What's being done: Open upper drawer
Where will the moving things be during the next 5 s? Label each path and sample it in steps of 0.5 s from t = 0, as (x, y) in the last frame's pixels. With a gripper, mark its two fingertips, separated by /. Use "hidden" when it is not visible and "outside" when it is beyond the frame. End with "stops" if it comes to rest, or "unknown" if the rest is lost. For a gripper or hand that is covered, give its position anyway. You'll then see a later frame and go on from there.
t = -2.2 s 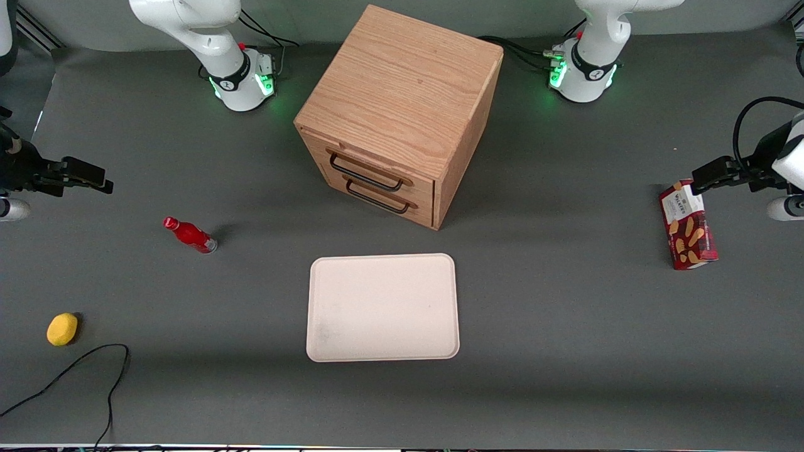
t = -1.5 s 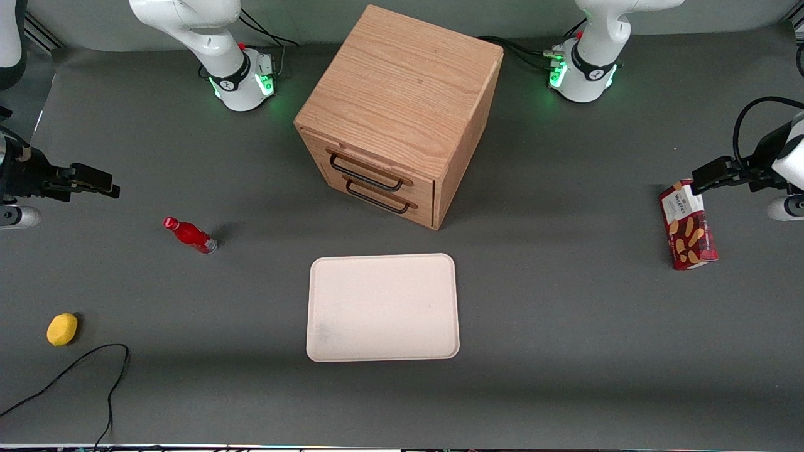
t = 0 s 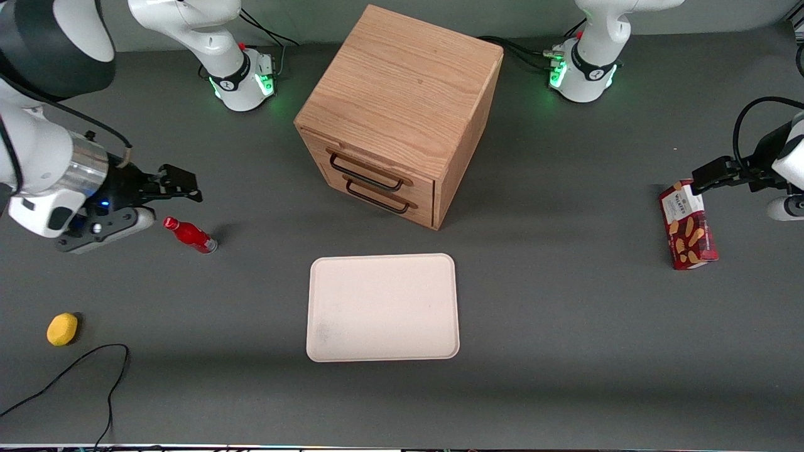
gripper: (157, 215)/(200, 198) (224, 221)/(260, 189) (298, 219)/(328, 184) (330, 212)/(357, 177) (335, 213)/(361, 180) (334, 202)/(359, 170) (339, 197)/(363, 165) (339, 202)/(363, 170) (340, 204)/(364, 172) (341, 208)/(365, 177) (335, 216)/(359, 186)

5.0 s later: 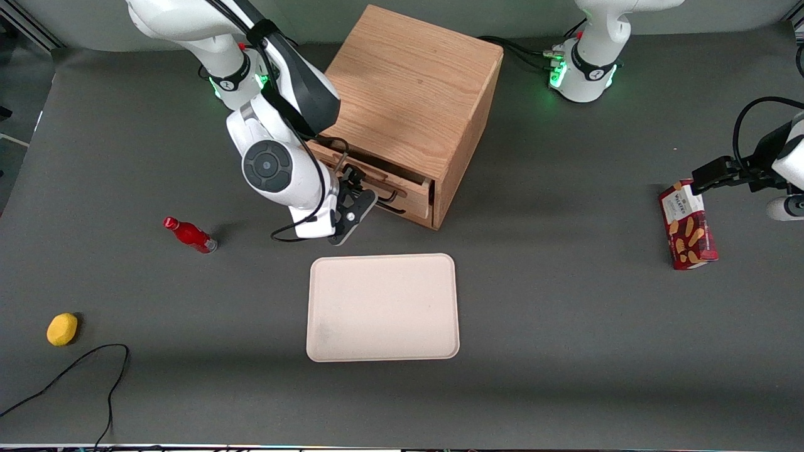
wooden upper drawer with black handle: (388, 132) (384, 141) (380, 149) (374, 159) (369, 169) (364, 178) (360, 186) (355, 194) (351, 202) (348, 208) (345, 215)
gripper: (334, 217)/(358, 187) (327, 225)/(352, 195) (321, 234)/(347, 205) (312, 247)/(339, 217) (308, 258)/(335, 229) (302, 269)/(330, 240) (297, 277)/(325, 249) (296, 288)/(324, 259) (289, 295)/(317, 266) (279, 302)/(308, 274) (273, 313)/(303, 285)

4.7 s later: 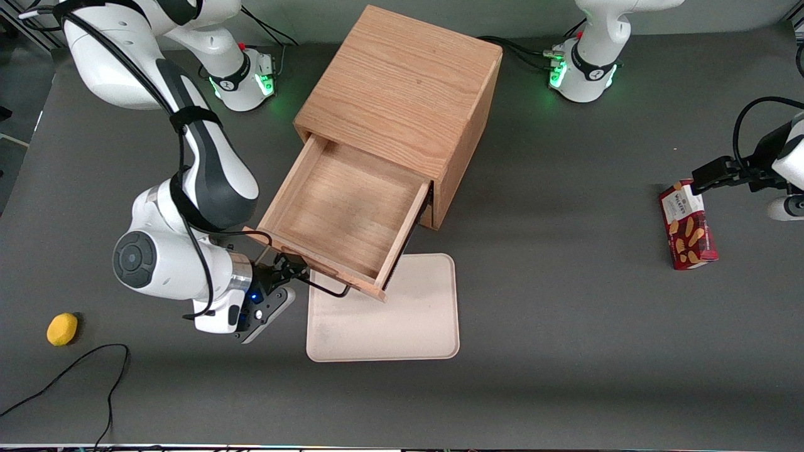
gripper: (275, 305)/(305, 277) (273, 315)/(303, 286) (273, 315)/(303, 287) (269, 318)/(300, 290) (233, 329)/(268, 300) (177, 303)/(214, 277) (138, 253)/(177, 235) (100, 203)/(142, 198) (96, 188)/(139, 189) (94, 187)/(137, 188) (75, 184)/(118, 184)

